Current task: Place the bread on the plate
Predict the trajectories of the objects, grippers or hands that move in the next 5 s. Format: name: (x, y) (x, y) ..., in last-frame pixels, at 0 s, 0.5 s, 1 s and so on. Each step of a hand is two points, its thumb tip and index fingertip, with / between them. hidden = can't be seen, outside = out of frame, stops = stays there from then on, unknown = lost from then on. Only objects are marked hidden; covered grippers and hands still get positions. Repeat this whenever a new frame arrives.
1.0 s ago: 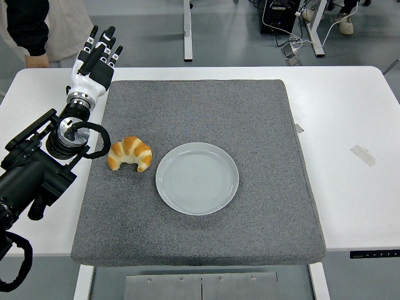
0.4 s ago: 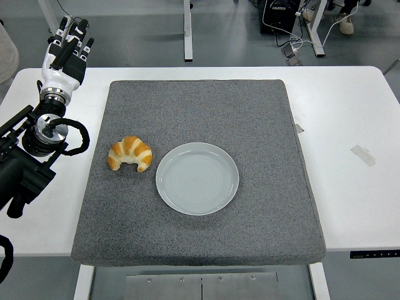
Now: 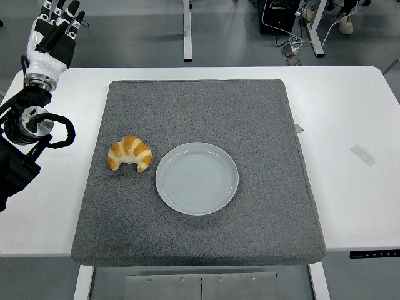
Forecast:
croissant bread: (129, 153) (129, 153) (129, 153) (129, 153) (129, 153) (129, 153) (129, 154) (129, 151) (132, 140) (143, 97) (168, 55)
black and white robot hand: (77, 2)/(51, 0) (101, 33)/(83, 0) (124, 101)/(140, 46) (115, 148)/(147, 105) (120, 160)/(156, 123) (128, 164)/(162, 134) (130, 164)/(155, 144) (132, 159)/(152, 146) (137, 146)/(154, 135) (147, 104)/(166, 91) (173, 64)/(196, 50)

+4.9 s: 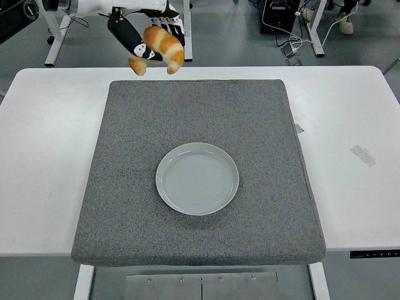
croissant bread: (157, 49) (213, 85) (222, 127) (206, 151) (197, 169) (196, 169) (202, 168) (204, 166) stops
black and white robot hand: (162, 58)/(184, 44) (216, 94)/(241, 83) (225, 134)/(248, 128) (209, 158)/(230, 153) (200, 175)/(220, 172) (199, 176)/(219, 172) (205, 172)/(242, 147) (220, 136)/(248, 89) (185, 44)/(170, 1) (139, 23)/(118, 18) (100, 19)/(89, 29)

